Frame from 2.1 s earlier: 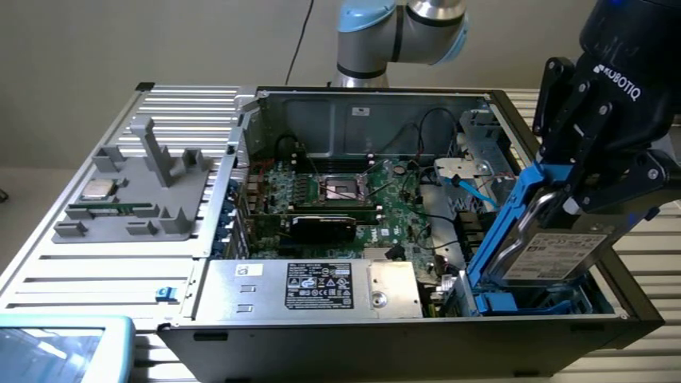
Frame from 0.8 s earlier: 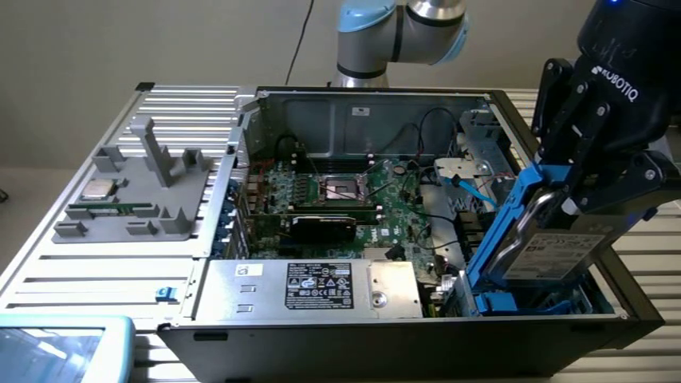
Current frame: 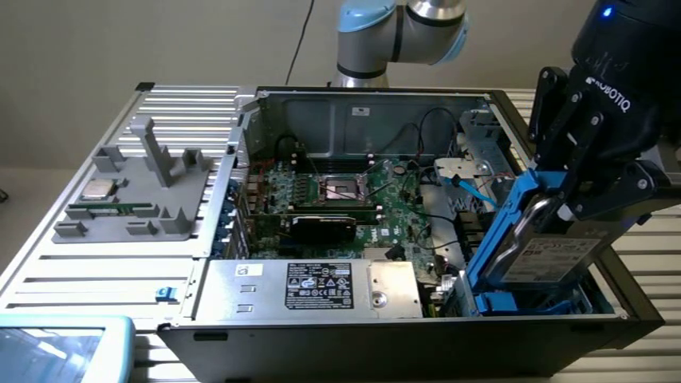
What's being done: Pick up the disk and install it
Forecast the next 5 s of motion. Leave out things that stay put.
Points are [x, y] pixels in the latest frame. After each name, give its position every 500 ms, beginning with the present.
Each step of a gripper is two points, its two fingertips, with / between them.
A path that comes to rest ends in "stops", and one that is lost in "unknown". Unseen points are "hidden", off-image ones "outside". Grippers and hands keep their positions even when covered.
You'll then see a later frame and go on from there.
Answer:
hard disk in blue caddy: [546, 236] [542, 242] [538, 247] [534, 252] [530, 257] [523, 270] [514, 287] [511, 294] stops
gripper: [547, 228]/[533, 202] [542, 235]/[528, 209] [537, 241]/[524, 216] [532, 247]/[520, 222] [528, 253]/[516, 228] [524, 259]/[512, 234] [523, 261]/[511, 235] stops

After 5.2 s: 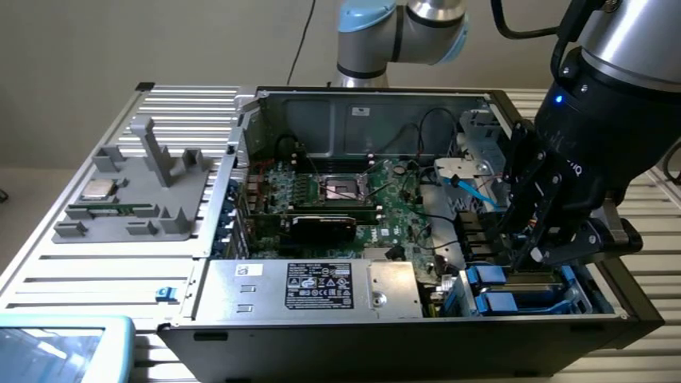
gripper: [525, 264]/[509, 232] [530, 264]/[514, 231] [534, 263]/[518, 230] [547, 259]/[530, 227] [561, 256]/[543, 224] [571, 255]/[552, 223] [578, 254]/[558, 221] [579, 252]/[559, 220] stops

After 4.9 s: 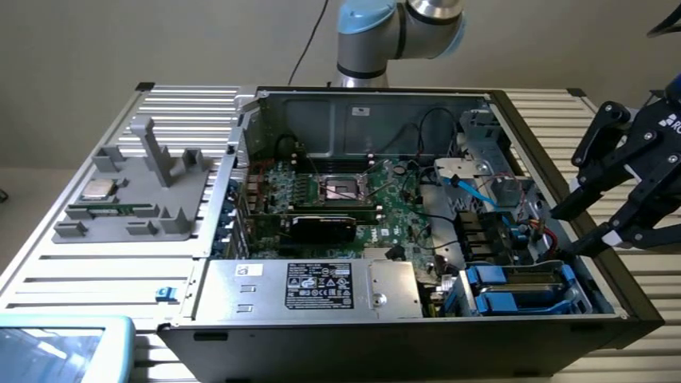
gripper: [582, 250]/[562, 218] [592, 250]/[571, 218] [603, 249]/[581, 217] [603, 249]/[581, 217] [606, 247]/[585, 215] [601, 240]/[582, 208] [595, 241]/[577, 209] [587, 244]/[573, 213] [580, 245]/[570, 215] [574, 248]/[566, 218] [566, 250]/[561, 222]

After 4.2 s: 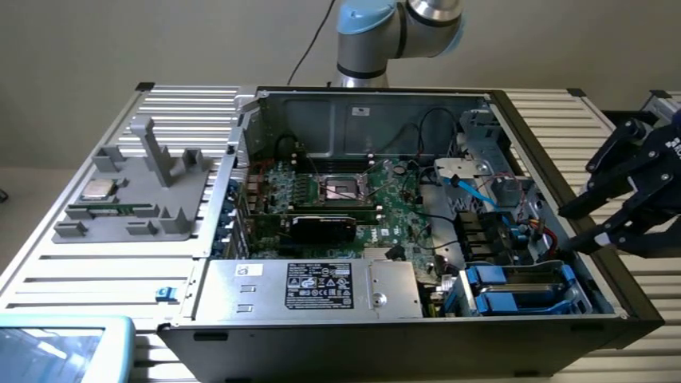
gripper: [578, 246]/[568, 217] [571, 249]/[565, 220] [562, 252]/[557, 224] [553, 255]/[549, 228] [550, 256]/[547, 228] [549, 254]/[547, 229] [548, 252]/[546, 232] [547, 248]/[546, 235] stops

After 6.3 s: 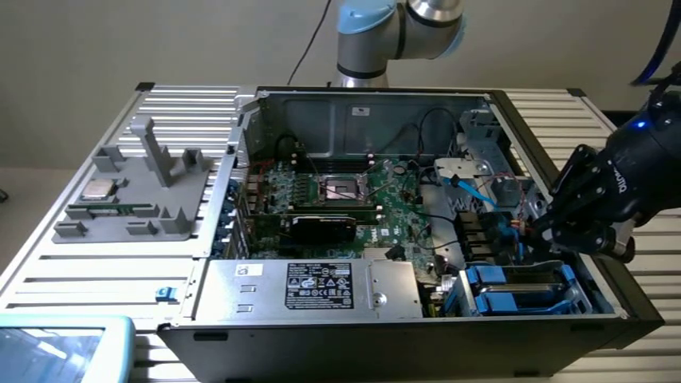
red and black drive cable: [524, 233] [526, 231] [527, 235] [530, 240] [531, 244] [531, 246] [531, 245] [533, 249] [537, 254] stops
gripper: [533, 240]/[532, 237] [536, 240]/[536, 236] [537, 242]/[537, 239] [545, 254]/[544, 250] [545, 258]/[545, 255] [546, 261]/[546, 257] [545, 257]/[545, 254] [550, 265]/[549, 261] [555, 273]/[554, 270] stops

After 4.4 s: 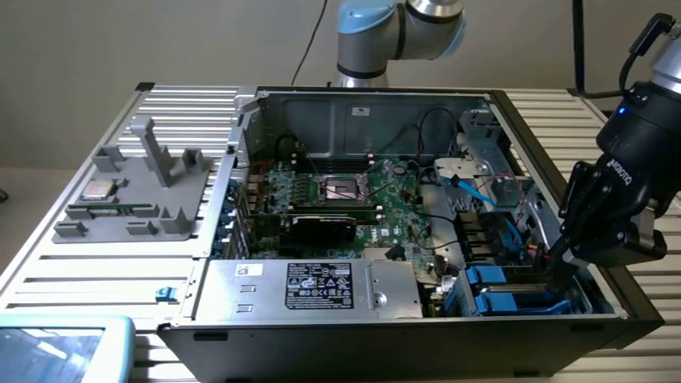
red and black drive cable: [538, 255] [540, 257] [541, 258] [542, 259] [543, 260] [541, 254] [540, 250] [540, 248] [540, 246] [541, 243] [542, 240]
gripper: [555, 273]/[554, 270] [555, 275]/[554, 271] [559, 282]/[558, 279] [561, 283]/[559, 280] [561, 283]/[559, 280] [562, 285]/[560, 281] [564, 290]/[559, 276] [565, 289]/[560, 274] [568, 289]/[560, 269] [570, 283]/[563, 263] [577, 273]/[569, 253]

